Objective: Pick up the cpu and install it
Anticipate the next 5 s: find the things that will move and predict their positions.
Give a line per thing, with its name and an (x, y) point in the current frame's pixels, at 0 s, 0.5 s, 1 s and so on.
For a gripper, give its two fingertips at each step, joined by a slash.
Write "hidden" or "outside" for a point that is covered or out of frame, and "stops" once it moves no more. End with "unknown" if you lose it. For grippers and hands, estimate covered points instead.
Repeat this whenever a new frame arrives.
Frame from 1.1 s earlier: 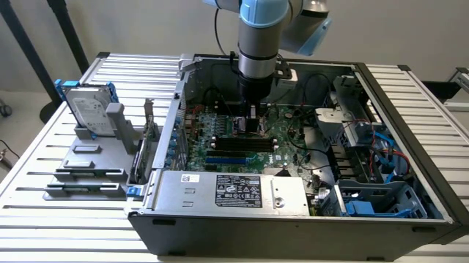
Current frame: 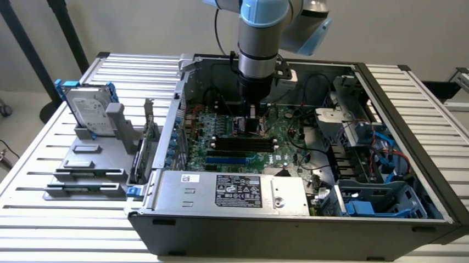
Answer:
gripper: (248, 134)/(248, 120) (248, 135)/(248, 120) (248, 135)/(248, 120) (248, 135)/(248, 120) (248, 135)/(248, 120) (249, 133)/(248, 118) (249, 131)/(249, 116) (247, 128)/(247, 116) (242, 123)/(242, 118) (236, 119)/(236, 119) (235, 119)/(235, 119)

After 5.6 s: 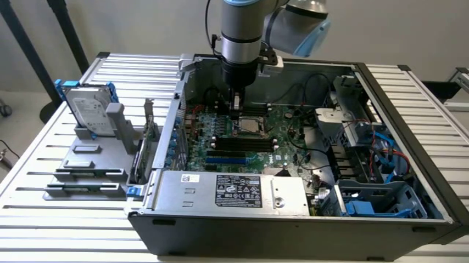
gripper: (235, 119)/(235, 119) (235, 119)/(235, 119) (235, 119)/(235, 119) (240, 118)/(240, 118) (250, 115)/(250, 115) (259, 112)/(259, 112) (269, 110)/(269, 110) (278, 108)/(278, 108) (287, 108)/(287, 108) (289, 110)/(289, 110) (288, 113)/(288, 113)

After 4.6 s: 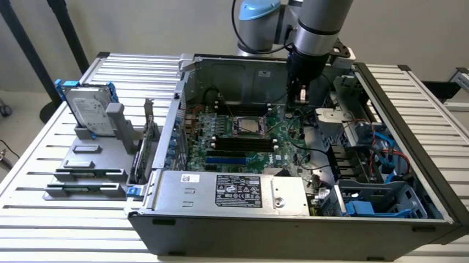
metal CPU socket load plate: (272, 123) (270, 121) (267, 120) (265, 118) (262, 118) (255, 121) (249, 124) stops
gripper: (289, 111)/(289, 110) (288, 113)/(288, 113) (283, 113)/(283, 113) (278, 112)/(278, 112) (271, 112)/(271, 112) (264, 111)/(264, 111) (256, 110)/(256, 110) (250, 110)/(250, 110) (243, 111)/(243, 111) (236, 113)/(236, 113) (236, 115)/(236, 115)

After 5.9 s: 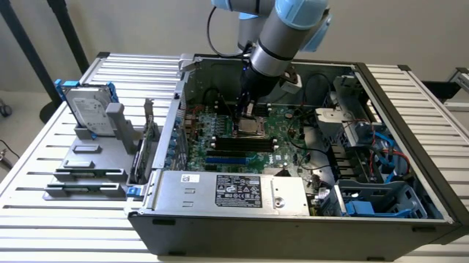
gripper: (236, 120)/(236, 120) (235, 123)/(235, 122) (235, 123)/(235, 123) (235, 124)/(235, 123) (234, 122)/(234, 122) (230, 120)/(230, 120) (225, 120)/(225, 119) (225, 120)/(225, 119) (225, 120)/(225, 119) (224, 120)/(224, 119) (220, 119)/(220, 119)

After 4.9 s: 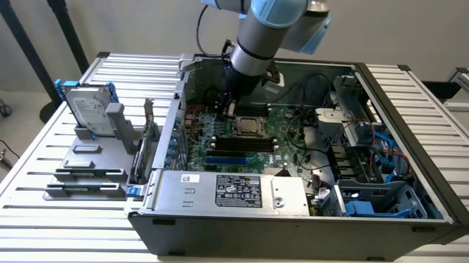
gripper: (221, 119)/(221, 119) (217, 116)/(217, 116) (215, 113)/(215, 112) (216, 111)/(216, 111) (217, 110)/(217, 110) (218, 108)/(218, 108) (218, 105)/(218, 105) (218, 101)/(218, 101) stops

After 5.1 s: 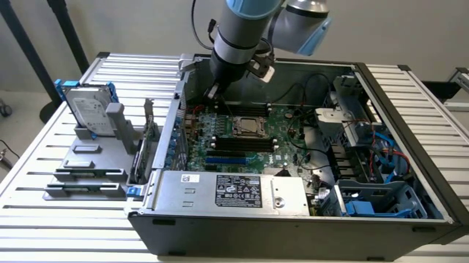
thin metal socket lever: (227, 106) (228, 106) (228, 106) (229, 105) (231, 105) (234, 104) (237, 104) (243, 108) stops
gripper: (217, 99)/(217, 99) (218, 99)/(218, 99) (219, 98)/(219, 98) (220, 97)/(220, 97) (222, 97)/(223, 97) (227, 98)/(227, 98) (232, 98)/(232, 98) (236, 100)/(237, 99) (238, 102)/(238, 102) (238, 105)/(238, 105) (238, 107)/(238, 106)

